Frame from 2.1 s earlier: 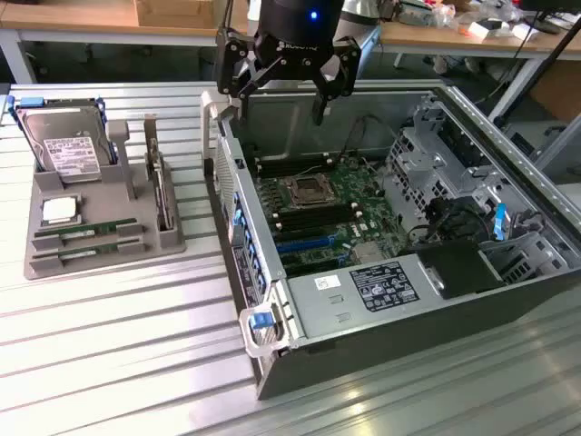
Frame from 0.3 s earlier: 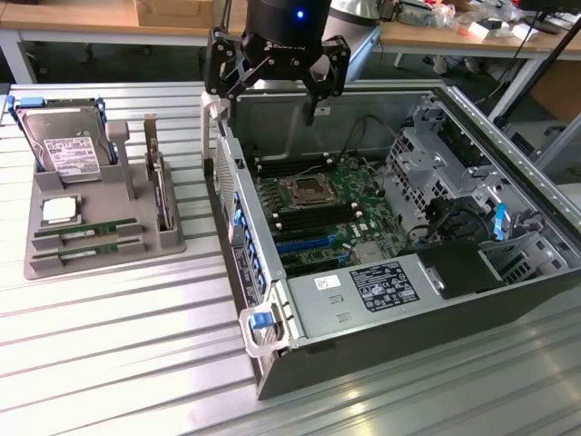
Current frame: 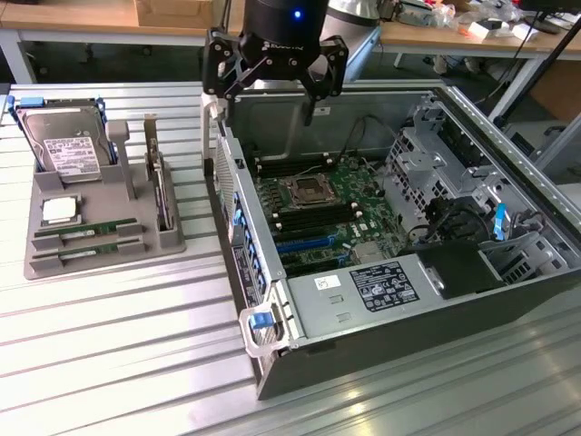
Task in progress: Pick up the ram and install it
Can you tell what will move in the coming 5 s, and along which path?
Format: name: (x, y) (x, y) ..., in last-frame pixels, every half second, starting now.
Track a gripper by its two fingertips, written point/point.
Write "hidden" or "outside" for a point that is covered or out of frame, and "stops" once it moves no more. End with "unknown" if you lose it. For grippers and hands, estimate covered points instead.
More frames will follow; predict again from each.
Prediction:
gripper: (303, 122)/(235, 123) (302, 122)/(233, 123) (300, 122)/(232, 123) (299, 122)/(230, 123) (298, 122)/(229, 123) (296, 122)/(227, 124) (293, 122)/(224, 124) (292, 122)/(222, 124) stops

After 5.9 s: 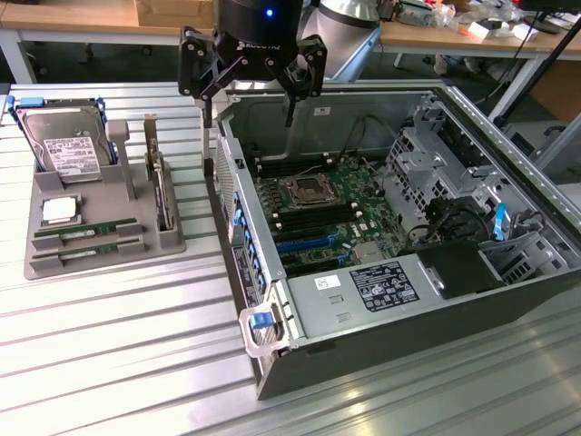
gripper: (285, 123)/(214, 124) (283, 123)/(212, 124) (281, 123)/(211, 125) (279, 123)/(208, 125) (277, 123)/(206, 125) (275, 123)/(203, 125) (272, 123)/(200, 125) (269, 124)/(197, 125) (266, 124)/(194, 126) stops

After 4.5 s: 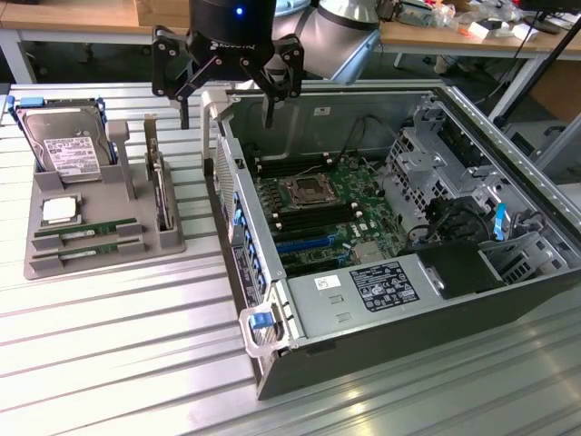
gripper: (265, 124)/(192, 126) (263, 124)/(190, 126) (260, 124)/(187, 126) (259, 124)/(186, 126) (257, 125)/(184, 127) (255, 125)/(182, 127) (252, 125)/(178, 127) (236, 131)/(185, 133) (210, 136)/(198, 136) (197, 137)/(197, 137) (194, 138)/(194, 138)

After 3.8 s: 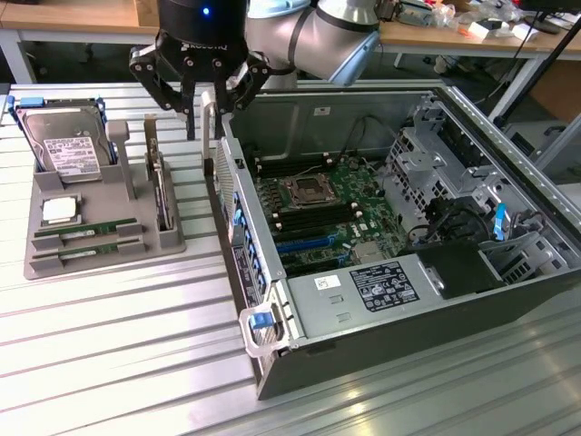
gripper: (224, 134)/(191, 135) (199, 136)/(199, 136) (195, 137)/(195, 137) (193, 138)/(192, 138) (190, 139)/(190, 139) (188, 139)/(187, 139) (185, 140)/(185, 140) (184, 141)/(183, 141) (182, 142)/(182, 142) (176, 142)/(175, 142) (162, 144)/(161, 144)

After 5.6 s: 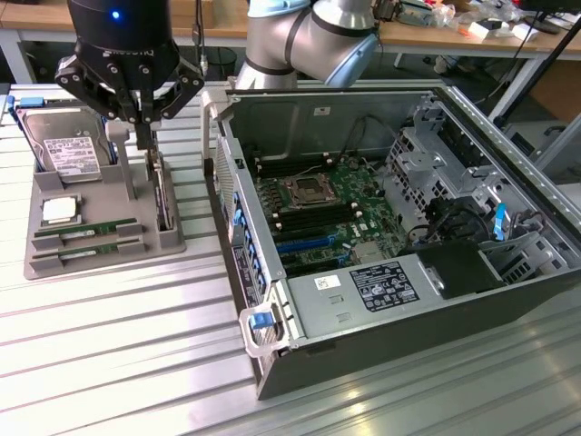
gripper: (151, 145)/(150, 145) (137, 146)/(136, 146) (130, 147)/(129, 147) stops

